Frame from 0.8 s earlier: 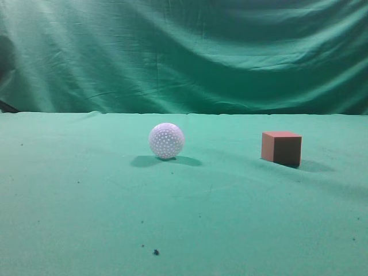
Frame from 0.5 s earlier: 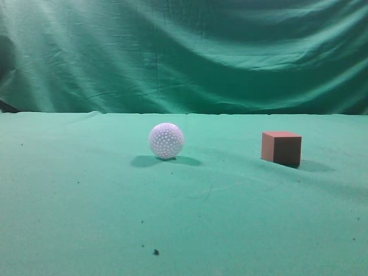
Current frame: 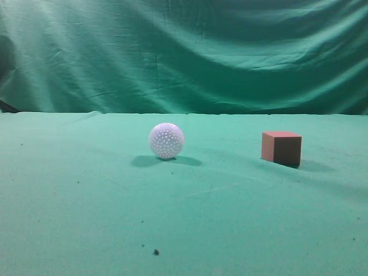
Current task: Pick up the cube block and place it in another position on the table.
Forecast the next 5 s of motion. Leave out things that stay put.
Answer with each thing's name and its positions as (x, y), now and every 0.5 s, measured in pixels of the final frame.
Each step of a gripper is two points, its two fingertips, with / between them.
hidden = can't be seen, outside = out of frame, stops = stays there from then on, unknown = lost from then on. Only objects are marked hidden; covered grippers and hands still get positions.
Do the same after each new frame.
red-brown cube: (281, 148) (281, 148) (281, 148) (281, 148) (281, 148) (281, 148) (290, 121) (296, 103) (290, 120) (286, 129) (286, 129)
black gripper: outside outside outside outside (265, 108)/(316, 106) (260, 135)/(312, 131) (273, 133)/(313, 127) (287, 110)/(315, 109) (278, 124)/(312, 124) (284, 113)/(324, 111) (302, 93)/(338, 90)

